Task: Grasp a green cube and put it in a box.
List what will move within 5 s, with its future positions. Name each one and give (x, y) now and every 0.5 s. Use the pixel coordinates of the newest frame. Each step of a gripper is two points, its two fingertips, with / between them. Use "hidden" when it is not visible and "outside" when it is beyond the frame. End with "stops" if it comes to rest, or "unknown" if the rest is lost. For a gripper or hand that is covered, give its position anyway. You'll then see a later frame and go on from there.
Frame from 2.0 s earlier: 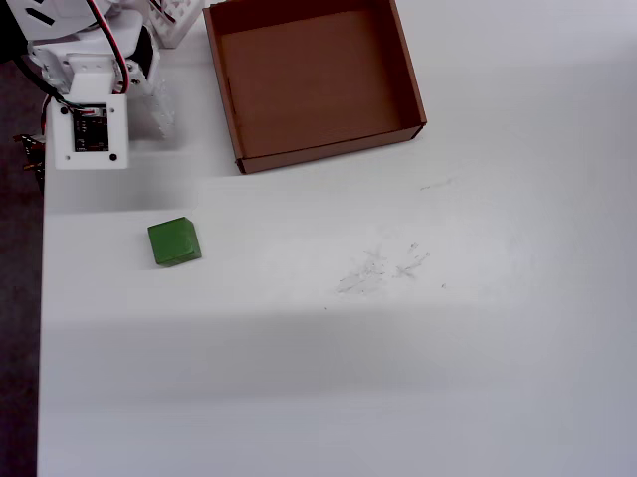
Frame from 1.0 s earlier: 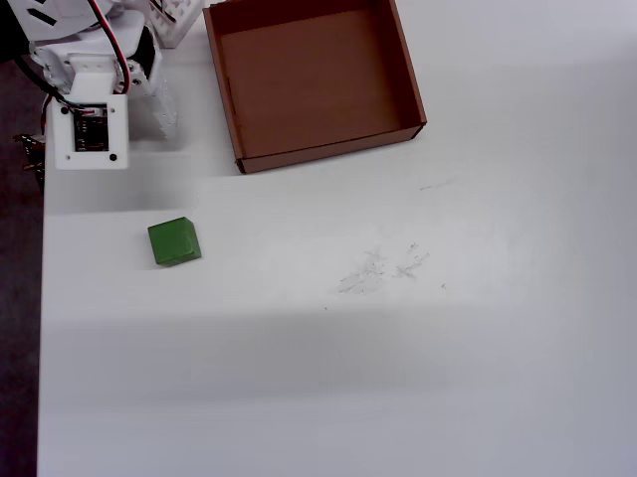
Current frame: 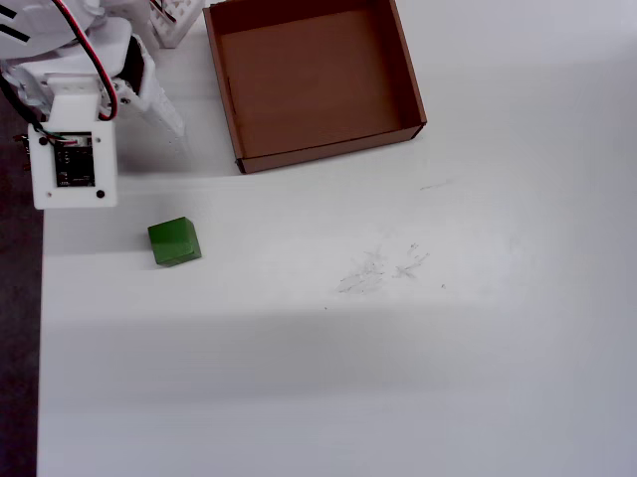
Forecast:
green cube: (174, 241) (174, 241) (174, 241) (174, 241) (174, 241) (174, 241) (172, 241) (176, 221) hidden hidden hidden
white robot gripper: (188, 153)/(104, 162) (194, 198)/(108, 214) (218, 232)/(135, 254) (229, 236)/(149, 258) (212, 240)/(149, 255) (198, 241)/(151, 253) (192, 241)/(152, 251) (196, 220)/(154, 231) (242, 153)/(197, 167) (289, 91)/(250, 111) (305, 76)/(271, 100)

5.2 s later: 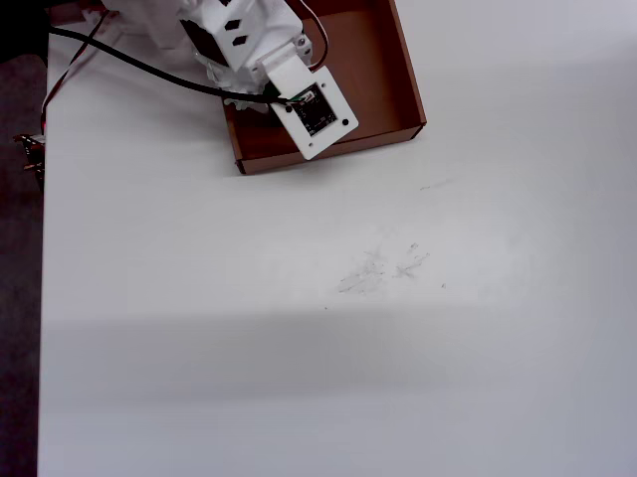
white robot gripper: (303, 83)/(270, 107) (320, 69)/(267, 105) (260, 118)/(197, 143) (205, 157)/(136, 171) (162, 157)/(115, 159) (153, 137)/(127, 140) (158, 138)/(122, 140) (168, 138)/(122, 140) stops

